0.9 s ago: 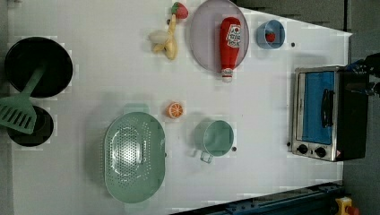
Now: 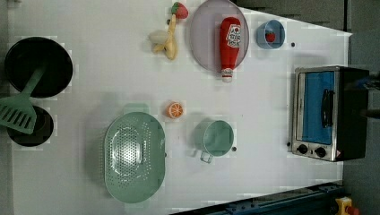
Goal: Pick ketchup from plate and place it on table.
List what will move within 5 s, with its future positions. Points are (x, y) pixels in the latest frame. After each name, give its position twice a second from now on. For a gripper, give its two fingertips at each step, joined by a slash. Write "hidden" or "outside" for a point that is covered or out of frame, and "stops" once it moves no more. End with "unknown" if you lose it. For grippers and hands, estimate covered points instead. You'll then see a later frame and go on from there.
red ketchup bottle: (230, 47) (230, 47) (230, 47) (230, 47) (230, 47) (230, 47) (229, 47) (230, 48) (261, 48) (320, 47) (328, 74)
black robot gripper: (351, 85)/(361, 113) (294, 79)/(314, 98) (264, 70)/(284, 79) (243, 62)/(262, 69) (233, 53)/(253, 59) (226, 47)/(245, 52) (223, 47)/(240, 51) (222, 48)/(238, 51) (253, 46)/(269, 51) (311, 44)/(329, 51) (320, 69)/(338, 78)

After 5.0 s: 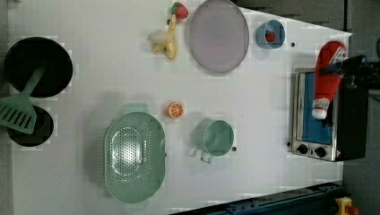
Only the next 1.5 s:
red ketchup bottle: (328, 77) (296, 105) (275, 112) (264, 116)
black robot gripper: (321, 71)/(338, 80) (289, 99)/(305, 109) (269, 107)/(284, 116) (258, 112)/(272, 119)

